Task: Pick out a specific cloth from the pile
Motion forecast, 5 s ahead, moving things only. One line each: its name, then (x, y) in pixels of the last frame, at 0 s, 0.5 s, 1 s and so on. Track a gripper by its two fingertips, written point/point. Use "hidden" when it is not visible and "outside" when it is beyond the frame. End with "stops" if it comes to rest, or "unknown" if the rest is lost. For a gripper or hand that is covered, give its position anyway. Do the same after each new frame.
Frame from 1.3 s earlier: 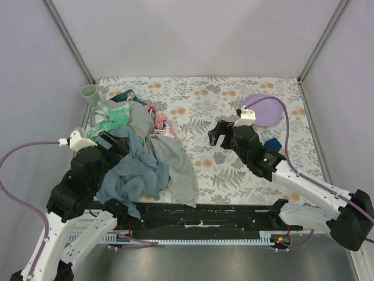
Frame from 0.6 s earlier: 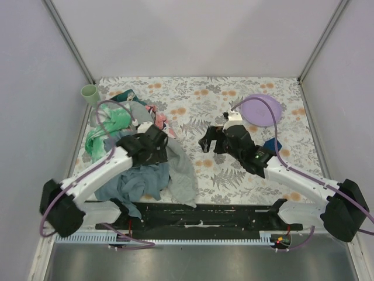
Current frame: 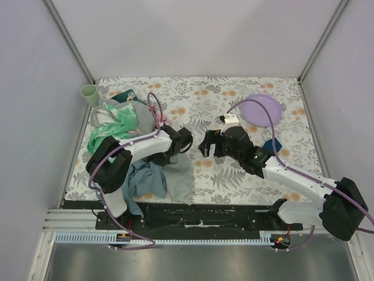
orange cloth: hidden (150, 161) (149, 155) (149, 156) (150, 157) (163, 153) (206, 140) (247, 128) (220, 125) (238, 122) (232, 138)
grey cloth: (156, 147) (149, 121) (142, 109) (143, 110) (143, 112) (140, 112) (140, 112) (146, 115) stops
blue-grey cloth: (133, 173) (129, 156) (123, 149) (123, 150) (124, 152) (127, 157) (130, 161) (130, 159) (130, 159) (130, 162) (130, 163)
green and white cloth: (112, 129) (91, 127) (78, 124) stops
pink patterned cloth: (157, 121) (165, 137) (170, 133) (168, 133) (168, 134) (168, 135) hidden (178, 143) stops
dark teal cloth: (127, 98) hidden hidden hidden hidden hidden hidden hidden hidden hidden (112, 90)
left gripper: (169, 160)/(163, 159) (140, 122)/(136, 121) (125, 111)/(122, 111) (126, 111)/(122, 111) (128, 113)/(124, 113) (134, 120)/(130, 120) (143, 119)/(135, 121) (146, 107)/(132, 108) (151, 107)/(129, 91) (160, 116)/(141, 98) (163, 121)/(146, 102)
right gripper: (203, 156)/(216, 156) (181, 171)/(184, 159) (154, 181)/(150, 164) (153, 169)/(154, 154) (156, 165)/(159, 155) (176, 154)/(176, 150) (223, 121)/(224, 119) (266, 90)/(267, 87) (244, 83)/(246, 81) (254, 80)/(257, 78) (244, 108)/(246, 105)

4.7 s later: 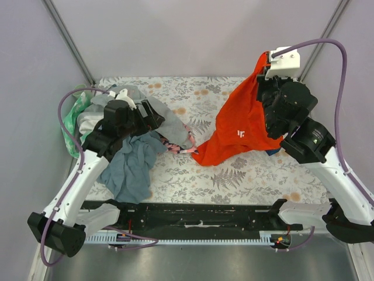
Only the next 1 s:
orange cloth: (245, 121) (223, 150) (223, 155)
left gripper: (163, 120)/(146, 101) (163, 122)/(147, 104) (150, 126)/(134, 108)
right gripper: (259, 79)/(261, 77) (234, 128)/(236, 125) (224, 153)/(228, 132)

